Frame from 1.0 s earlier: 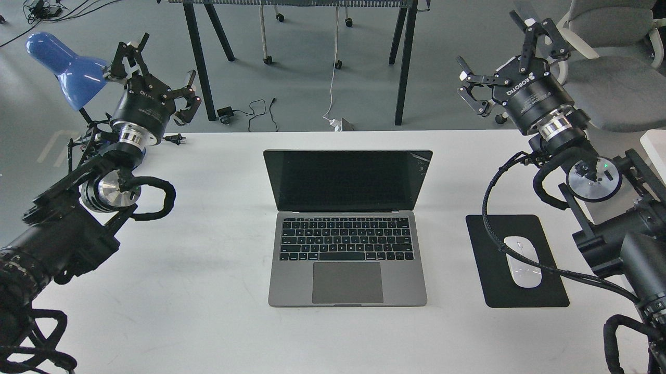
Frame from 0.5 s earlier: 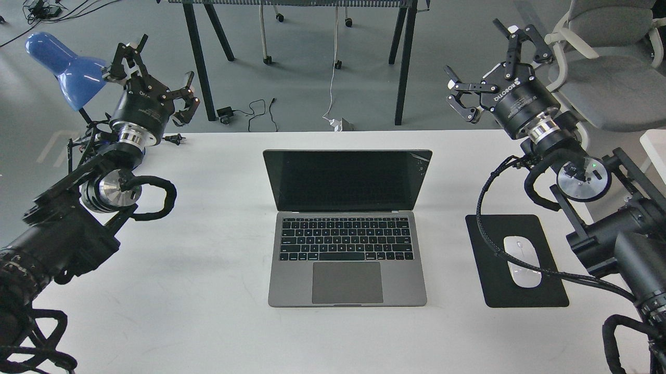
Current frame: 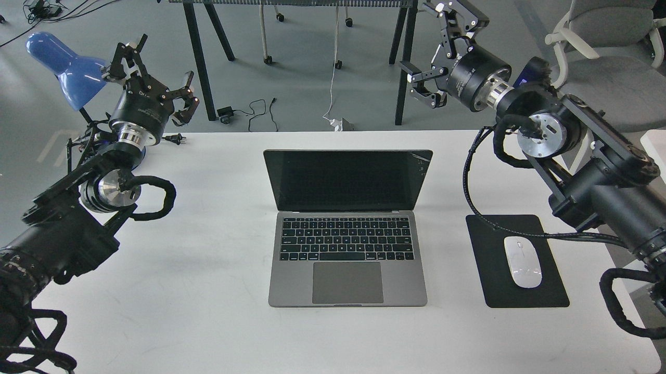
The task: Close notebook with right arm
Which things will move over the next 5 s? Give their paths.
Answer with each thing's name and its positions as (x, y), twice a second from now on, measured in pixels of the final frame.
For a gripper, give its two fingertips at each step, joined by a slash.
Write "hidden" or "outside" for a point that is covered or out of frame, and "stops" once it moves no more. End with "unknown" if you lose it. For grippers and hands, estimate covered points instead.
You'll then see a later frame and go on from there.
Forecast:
grey laptop: (348, 228) (348, 228) (348, 228) (348, 230) (348, 235) (348, 249) (348, 258) stops
robot's right gripper: (422, 7)/(401, 60) (392, 37)/(393, 85) (377, 66)/(388, 109) (368, 88)/(383, 127) (357, 106)/(374, 144) (345, 145)/(366, 180) (337, 198)/(359, 231) (351, 245)/(376, 274) (369, 251)/(392, 280) (363, 202)/(381, 235) (428, 32)/(412, 83)

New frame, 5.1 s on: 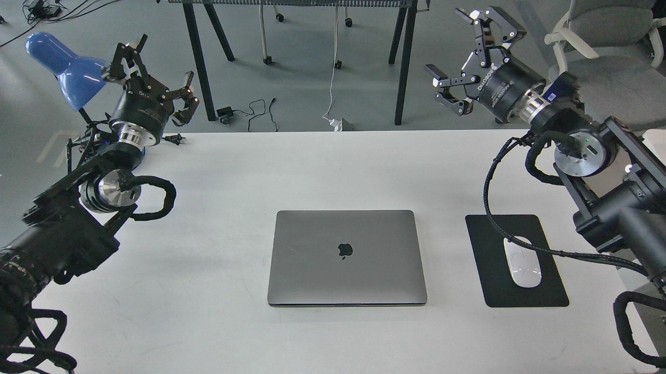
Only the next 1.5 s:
robot's right gripper: (454, 12)/(426, 65) outside/(461, 41) (508, 16)/(458, 57) (507, 18)/(457, 59)

